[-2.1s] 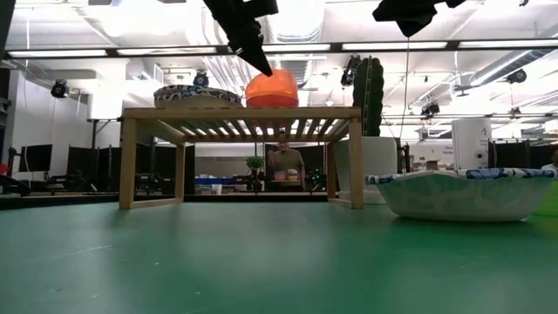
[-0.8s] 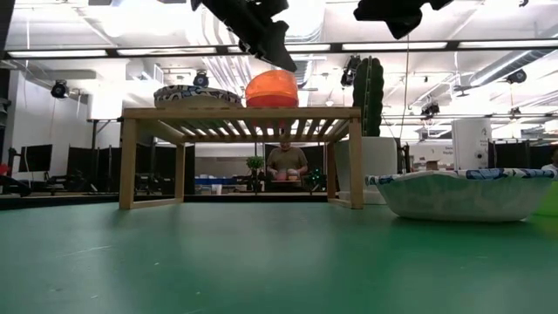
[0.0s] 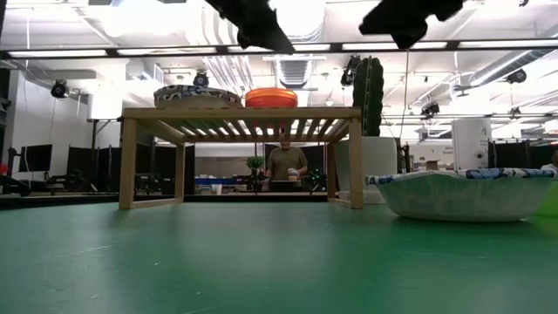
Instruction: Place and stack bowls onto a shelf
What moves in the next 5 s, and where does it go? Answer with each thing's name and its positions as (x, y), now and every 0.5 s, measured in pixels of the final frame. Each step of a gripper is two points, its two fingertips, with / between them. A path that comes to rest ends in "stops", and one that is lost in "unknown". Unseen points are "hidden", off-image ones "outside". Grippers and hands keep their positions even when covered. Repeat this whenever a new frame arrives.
patterned paper bowl: (463, 194) (463, 194) (463, 194) (463, 194) (462, 186) (461, 173) (461, 159) (330, 66) (223, 28) (191, 59) (192, 78)
robot's left gripper: (293, 52)/(293, 51) (296, 10)/(296, 9) outside outside (432, 113)/(441, 114) (433, 184)/(442, 193) (442, 167)/(442, 168) outside outside (191, 54)/(191, 54) (196, 68)/(196, 68)
robot's right gripper: (371, 19)/(368, 24) (403, 55)/(401, 59) (444, 85)/(441, 88) (508, 128)/(507, 130) (523, 74)/(517, 79) (543, 17)/(533, 26) (522, 11)/(514, 20) outside/(480, 4) outside (434, 13)/(431, 19) (429, 15)/(427, 21)

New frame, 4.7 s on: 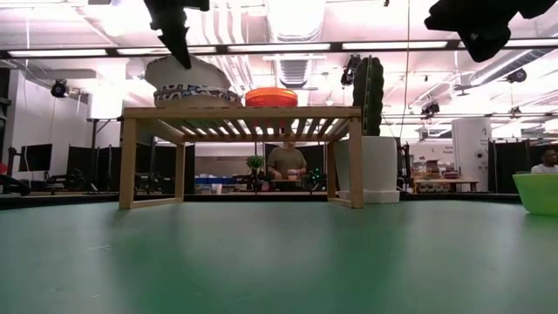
patterned paper bowl: (187, 77) (195, 79) (196, 92) stops
green plastic bowl: (548, 194) (548, 194) (548, 194) (548, 194) (548, 194) (548, 194) (548, 194) (501, 161) (384, 79) (287, 21) (270, 63)
robot's left gripper: (189, 67)/(189, 67) (196, 67)/(197, 68) (198, 62)/(200, 61) (193, 49)/(194, 42) (185, 56)/(182, 47) (175, 52)/(169, 37) (177, 49)/(173, 33) (194, 43)/(189, 24) (197, 34)/(191, 15) stops
robot's right gripper: (434, 12)/(431, 19) (424, 17)/(422, 23) (416, 23)/(415, 28) (389, 25)/(389, 30) (462, 79)/(467, 84) (522, 146)/(535, 148) (522, 173)/(540, 171) (528, 186)/(528, 186) (370, 27)/(370, 27) outside (279, 50)/(279, 50)

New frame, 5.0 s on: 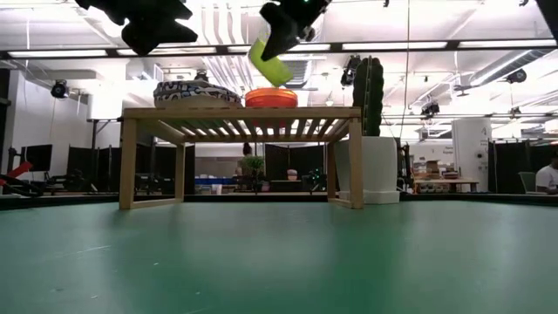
green plastic bowl: (270, 63) (271, 77) (271, 91) stops
patterned paper bowl: hidden hidden hidden hidden hidden hidden (28, 59) hidden (207, 66) (200, 74) (198, 85)
robot's left gripper: (196, 36)/(191, 16) (196, 37)/(191, 17) (189, 51)/(186, 28) (122, 57)/(120, 18) outside outside outside outside (232, 29)/(232, 29) (216, 66)/(217, 66) (212, 66)/(218, 67)
robot's right gripper: (279, 50)/(279, 50) (273, 65)/(277, 65) (293, 29)/(295, 31) outside (363, 3)/(359, 11) outside/(368, 2) outside outside stops

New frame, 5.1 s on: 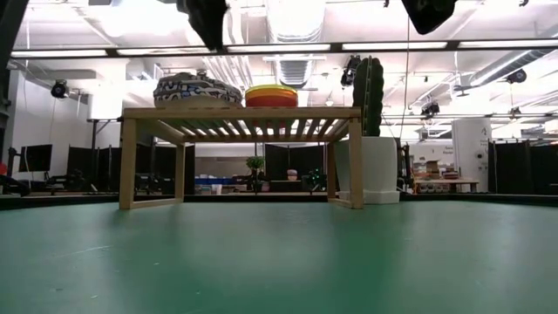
robot's left gripper: (212, 55)/(219, 54) outside (183, 52)/(177, 43) (165, 39)/(162, 32) (150, 35)/(149, 33) (151, 59)/(151, 58) (154, 78)/(154, 77) (156, 99)/(155, 99) (155, 123)/(155, 122) (153, 145)/(152, 145) (149, 166)/(148, 166)
robot's right gripper: outside outside/(405, 6) outside/(440, 5) (445, 0)/(441, 6) outside (474, 21)/(470, 23) (469, 59)/(464, 60) (467, 63)/(463, 66) stops

